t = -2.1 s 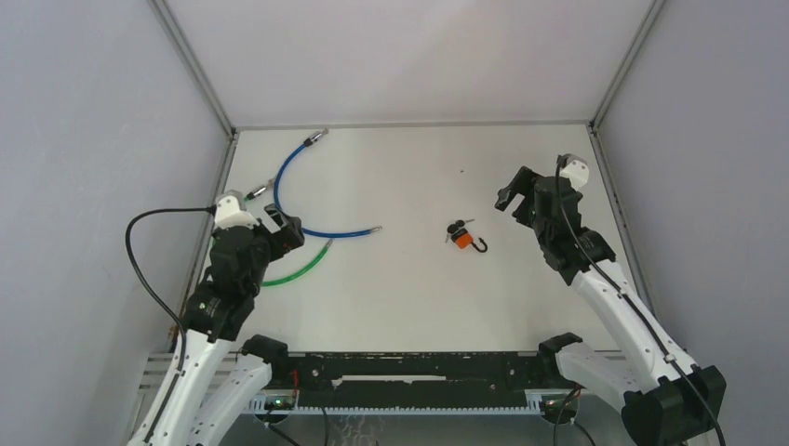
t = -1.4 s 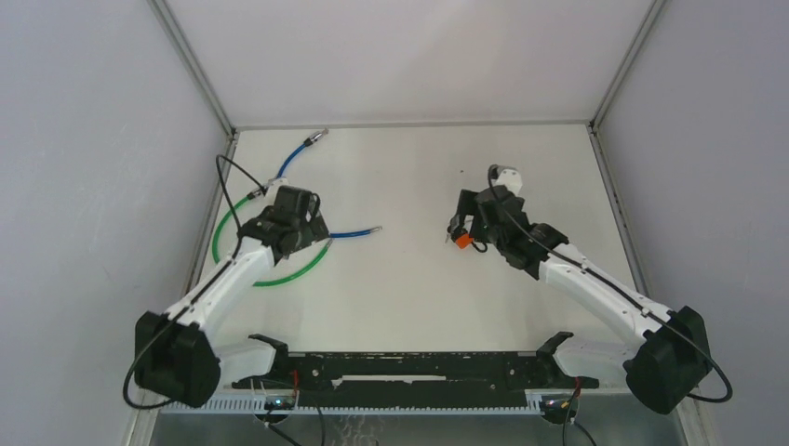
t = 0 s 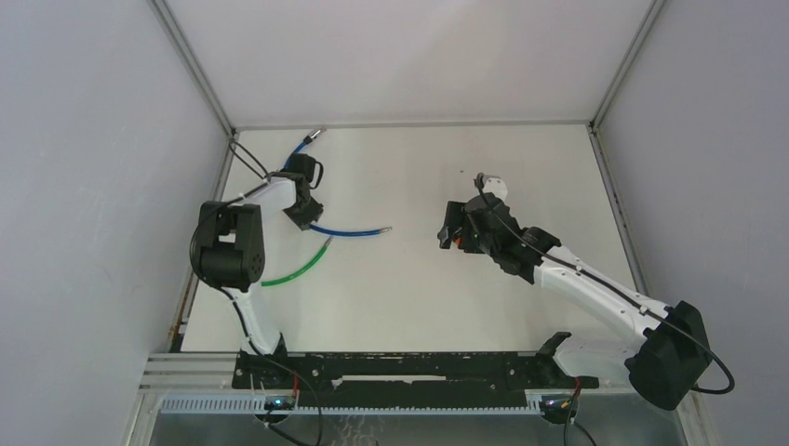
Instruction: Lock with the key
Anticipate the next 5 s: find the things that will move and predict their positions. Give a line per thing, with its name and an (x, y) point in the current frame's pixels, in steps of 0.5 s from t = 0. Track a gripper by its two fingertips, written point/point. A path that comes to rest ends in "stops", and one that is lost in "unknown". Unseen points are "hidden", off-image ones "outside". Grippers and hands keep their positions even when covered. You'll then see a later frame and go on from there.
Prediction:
blue cable lock: (314, 196) (326, 200) (359, 215) (386, 241) (386, 241) (386, 241) (386, 241) (386, 241) (388, 245) (398, 261) (407, 262)
orange padlock with keys: (465, 238) (465, 238) hidden (465, 238) (467, 237) (494, 229) hidden hidden hidden (496, 225) (496, 225)
robot's left gripper: (308, 227)/(314, 221) (321, 223)/(321, 223) (357, 233)/(357, 233) (378, 258)/(389, 246) (327, 227)/(339, 215) (326, 211)/(351, 203) (331, 175)/(356, 170) (340, 187)/(359, 184) (348, 200)/(351, 200) (340, 234)/(340, 234) (353, 235)/(353, 235)
robot's right gripper: (444, 234)/(476, 236) (443, 234)/(475, 237) (434, 247)/(462, 257) (458, 246)/(484, 262) (430, 240)/(447, 245) (466, 225)/(485, 235) (463, 234)/(487, 243) (460, 252)/(486, 261) (459, 253)/(485, 262) (471, 277)/(494, 295) (483, 273)/(498, 293)

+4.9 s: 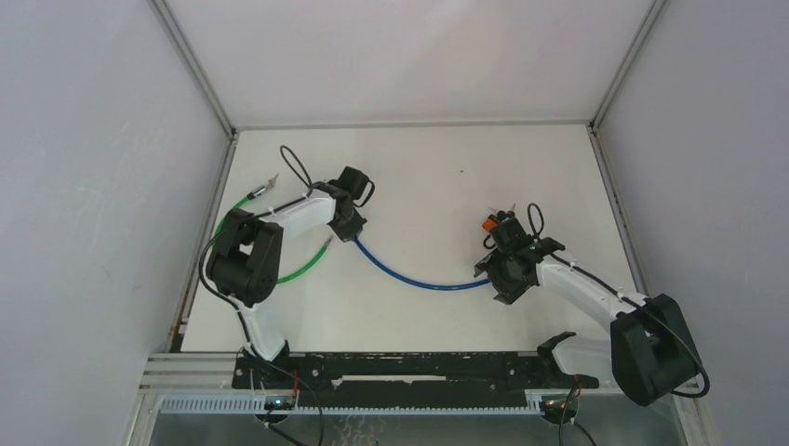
blue cable lock: (407, 262) (407, 260) (397, 254) (387, 249) (378, 243) (374, 239) (376, 238) (380, 242) (387, 251) (396, 264) (398, 273)
robot's left gripper: (354, 236)/(354, 236) (348, 231)/(348, 231) (361, 228)/(361, 228) (350, 223)/(350, 223) (348, 218)/(348, 218) (344, 218)/(344, 218) (349, 219)/(349, 219) (349, 227)/(349, 227) (350, 232)/(350, 232) (367, 261)/(367, 261) (365, 269)/(365, 269)
robot's right gripper: (480, 276)/(497, 296) (489, 270)/(501, 286) (468, 270)/(480, 287) (445, 273)/(461, 293) (421, 271)/(436, 292) (415, 266)/(426, 290) (419, 276)/(421, 279) (431, 278)/(431, 278) (433, 272)/(433, 272) (430, 281)/(430, 281) (434, 291)/(434, 291)

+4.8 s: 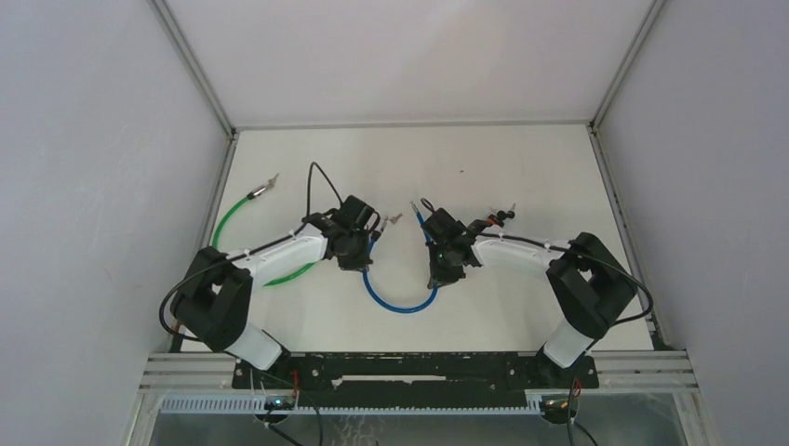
blue cable lock: (399, 270) (396, 277) (393, 284) (394, 291) (394, 298) (405, 300) (416, 300) (423, 274) (426, 260) (426, 261) (417, 266)
robot's left gripper: (365, 268)/(365, 268) (357, 263)/(369, 263) (351, 255)/(370, 254) (347, 264)/(375, 260) (336, 269)/(367, 263) (314, 268)/(339, 258) (317, 260)/(343, 251) (337, 250)/(367, 240) (350, 265)/(376, 250) (355, 255)/(370, 243) (360, 240)/(360, 240)
robot's right gripper: (435, 286)/(435, 286) (430, 295)/(430, 295) (435, 295)/(435, 295) (437, 292)/(437, 292) (440, 289)/(440, 289) (442, 287)/(442, 287) (478, 264)/(478, 264) (512, 256)/(512, 256) (505, 266)/(505, 266) (501, 269)/(501, 269) (493, 269)/(493, 269)

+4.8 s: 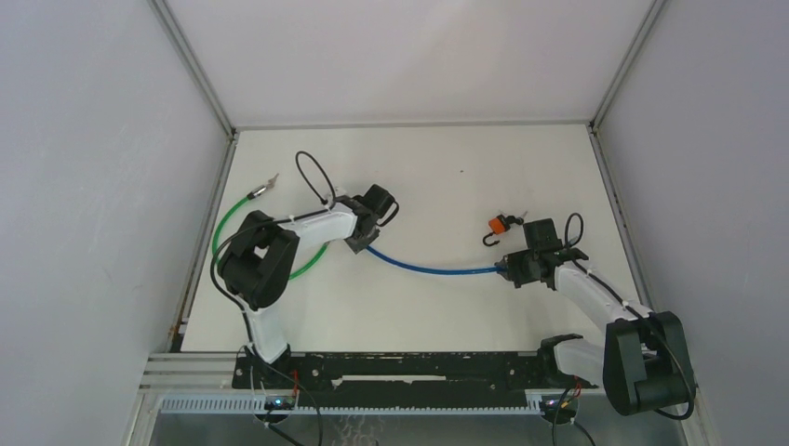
blue cable lock: (424, 260) (408, 273) (391, 286) (399, 282) (408, 283) (402, 289) (383, 300) (403, 296) (422, 292) stops
robot's left gripper: (357, 245)/(363, 240) (357, 239)/(357, 239) (352, 244)/(354, 244) (352, 248)/(355, 248) (359, 250)/(362, 251) (379, 254)/(381, 255) (387, 248)/(389, 249) (363, 243)/(366, 244) (357, 247)/(359, 247) stops
robot's right gripper: (499, 270)/(499, 270) (467, 277)/(467, 277) (434, 299)/(445, 298) (462, 271)/(475, 272) (472, 257)/(472, 257) (428, 289)/(428, 289) (417, 293)/(417, 293) (443, 278)/(444, 278) (442, 258)/(459, 256) (403, 307)/(415, 290) (381, 318)/(391, 299)

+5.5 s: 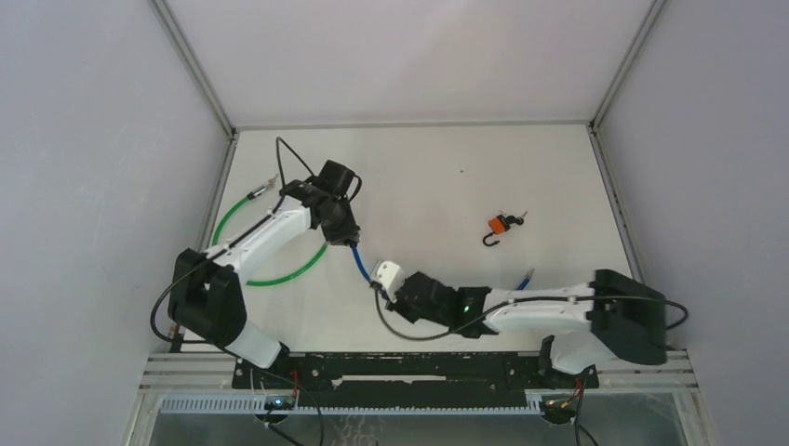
blue cable lock: (422, 297) (432, 262) (442, 262) (439, 267) (436, 269) (427, 247) (395, 214) (388, 205) (390, 205) (386, 205) (404, 200)
robot's left gripper: (349, 242)/(356, 239) (312, 194)/(344, 199) (339, 215)/(354, 242) (361, 222)/(367, 252) (377, 228)/(378, 250) (375, 230)/(375, 230) (360, 208)/(360, 208) (364, 213)/(364, 213) (362, 218)/(362, 218) (361, 226)/(361, 226) (362, 226)/(362, 226)
robot's right gripper: (392, 297)/(392, 297) (413, 231)/(413, 231) (419, 255)/(419, 255) (416, 270)/(416, 270) (415, 274)/(415, 274) (420, 247)/(420, 245) (457, 211)/(472, 203) (424, 232)/(438, 218) (427, 190)/(450, 172) (414, 174)/(414, 173) (435, 169)/(437, 168)

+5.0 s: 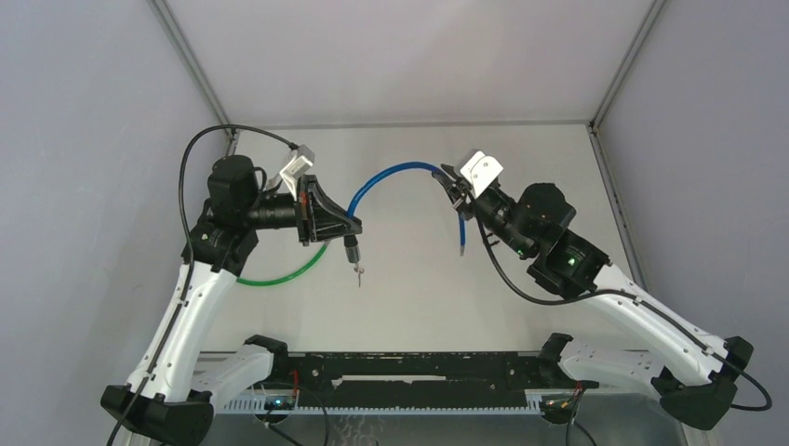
blue cable lock: (406, 200) (395, 214) (397, 213) (400, 196) (409, 202) (412, 203) (411, 205) (404, 200) (396, 193) (388, 185) (383, 166)
robot's left gripper: (362, 226)/(362, 226) (360, 229)/(360, 229) (359, 229)/(359, 230) (320, 180)/(342, 198) (286, 173)/(317, 190) (314, 177)/(341, 200) (326, 170)/(350, 189) (333, 167)/(350, 182) (346, 175)/(350, 178) (339, 162)/(343, 165) (325, 150)/(330, 153)
robot's right gripper: (435, 172)/(439, 166) (412, 189)/(432, 161) (416, 173)/(418, 171) (427, 157)/(429, 155) (434, 177)/(437, 175) (437, 177)/(440, 175) (435, 180)/(437, 177) (432, 182)/(435, 180) (432, 183)/(435, 181) (432, 201)/(458, 183) (450, 230)/(477, 219)

